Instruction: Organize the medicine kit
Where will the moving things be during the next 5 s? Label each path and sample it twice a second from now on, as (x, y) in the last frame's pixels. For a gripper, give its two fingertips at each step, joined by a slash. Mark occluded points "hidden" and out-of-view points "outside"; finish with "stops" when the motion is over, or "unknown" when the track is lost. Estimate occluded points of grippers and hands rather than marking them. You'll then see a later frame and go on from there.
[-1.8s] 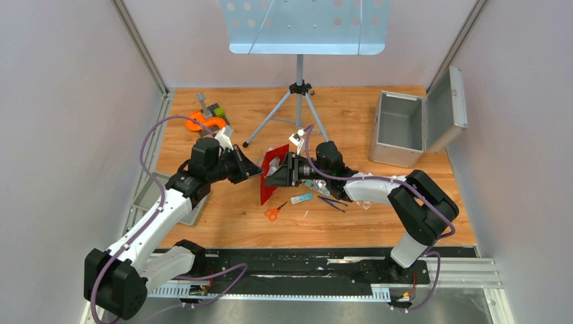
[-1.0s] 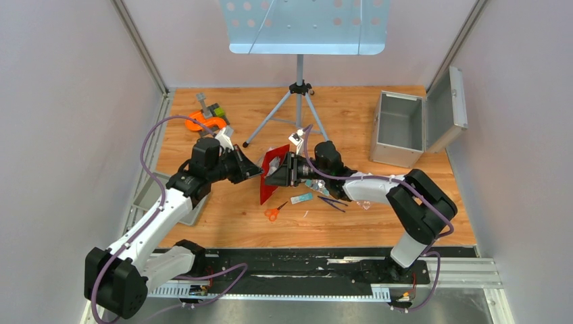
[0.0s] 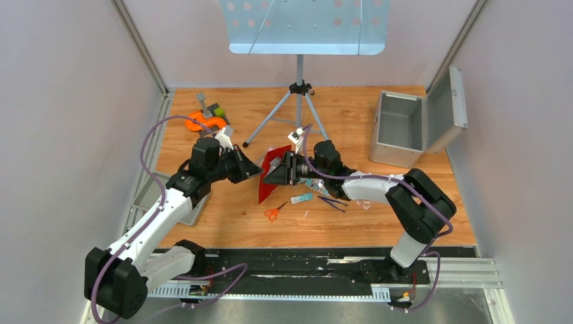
robot's right gripper: (263, 179)/(266, 178) (265, 181)/(266, 181) (265, 179)/(266, 179) (263, 180)/(264, 180) (262, 180)/(262, 180) (264, 179)/(264, 179) (266, 176)/(267, 176) (269, 173)/(269, 173) (275, 169)/(276, 168) (278, 158)/(279, 158) (282, 170)/(287, 167)

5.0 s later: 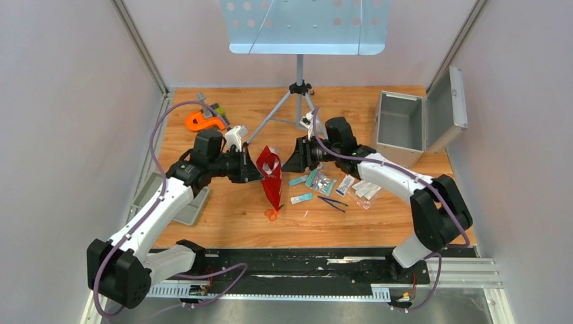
red first aid pouch: (270, 177) (267, 179) (265, 180) (261, 178) (257, 176) (256, 177) (256, 177) (258, 179) (260, 180) (264, 182) (270, 185)
robot's left gripper: (264, 177)/(264, 177) (255, 186)/(255, 186) (254, 184)/(254, 184) (257, 182)/(257, 182) (258, 182)/(258, 182) (258, 183)/(258, 183) (258, 183)/(258, 183) (258, 183)/(258, 183) (261, 185)/(261, 185) (261, 186)/(261, 186) (267, 184)/(267, 184)
robot's right gripper: (282, 168)/(287, 166) (273, 181)/(276, 181) (265, 185)/(268, 186) (262, 182)/(265, 184) (260, 178)/(262, 181) (261, 178)/(261, 179) (261, 179)/(261, 180) (262, 178)/(262, 178) (263, 172)/(263, 172) (266, 175)/(266, 175) (270, 173)/(270, 173)

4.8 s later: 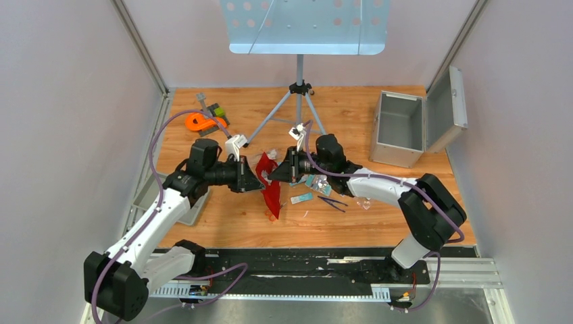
red first aid pouch: (269, 184) (271, 187) (272, 189) (272, 186) (279, 184) (281, 186) (284, 188) (285, 187) (288, 185) (273, 187) (266, 173)
robot's left gripper: (264, 186)/(264, 186) (269, 179)/(269, 179) (270, 175)/(270, 175) (269, 171)/(269, 171) (268, 172)/(268, 172) (270, 177)/(270, 177) (269, 178)/(269, 178) (268, 177)/(268, 177) (266, 180)/(266, 180) (268, 178)/(268, 178) (261, 161)/(261, 161)
robot's right gripper: (268, 175)/(269, 175) (269, 169)/(269, 169) (265, 167)/(266, 167) (261, 163)/(262, 163) (270, 159)/(270, 159) (286, 158)/(286, 158) (290, 160)/(291, 160) (287, 157)/(288, 157) (303, 146)/(303, 146) (308, 151)/(316, 152) (311, 156)/(323, 158)

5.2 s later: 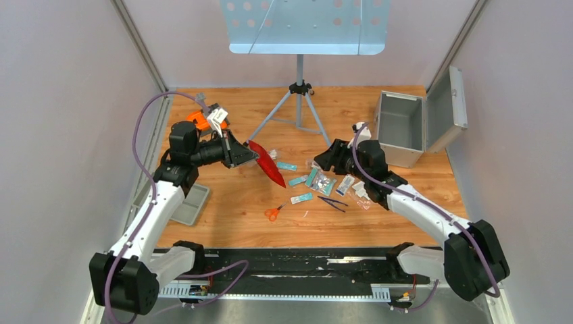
red first aid pouch: (266, 163) (254, 179) (252, 181) (245, 185) (242, 188) stops
dark blue tweezers: (333, 203) (333, 203) (333, 203) (333, 204) (330, 208) (329, 210) (357, 169) (393, 132) (403, 132) (401, 138) (398, 143)
robot's left gripper: (259, 155)/(259, 155) (248, 172)/(248, 172) (237, 189)/(237, 189) (224, 195)/(224, 194) (211, 187)/(224, 176) (215, 170)/(229, 161) (217, 162)/(231, 154) stops
robot's right gripper: (316, 158)/(328, 159) (329, 174)/(343, 176) (322, 196)/(336, 196) (321, 201)/(333, 198) (321, 205)/(332, 202) (326, 208)/(328, 207) (348, 160)/(350, 160) (407, 114)/(409, 114) (401, 127)/(404, 127) (395, 149)/(398, 150) (399, 145)/(402, 145)

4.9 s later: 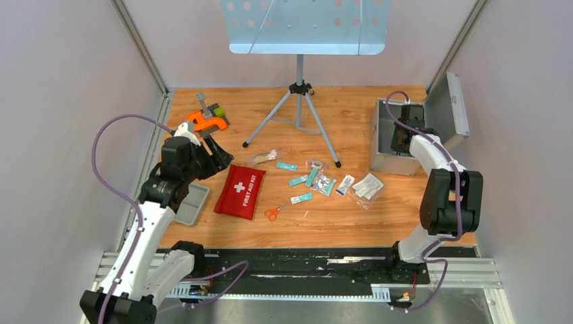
orange-handled scissors: (275, 212) (275, 212) (275, 212) (275, 212) (275, 212) (275, 212) (278, 213) (278, 213) (281, 214) (286, 219) (288, 223)
robot's left gripper: (216, 164)/(231, 156) (213, 165)/(229, 158) (217, 166)/(232, 160) (260, 198)/(274, 202) (266, 205)/(277, 211) (278, 205)/(284, 208) (285, 207)/(285, 207) (282, 199)/(282, 199) (272, 212)/(272, 212) (280, 223)/(280, 223) (266, 190)/(266, 190)
robot's right gripper: (398, 149)/(401, 149) (393, 133)/(405, 135) (372, 129)/(384, 132) (339, 182)/(352, 185) (344, 177)/(356, 180) (344, 177)/(356, 180) (344, 176)/(357, 179) (339, 179)/(351, 183) (332, 187)/(345, 190) (322, 199)/(336, 201) (290, 218)/(304, 216)

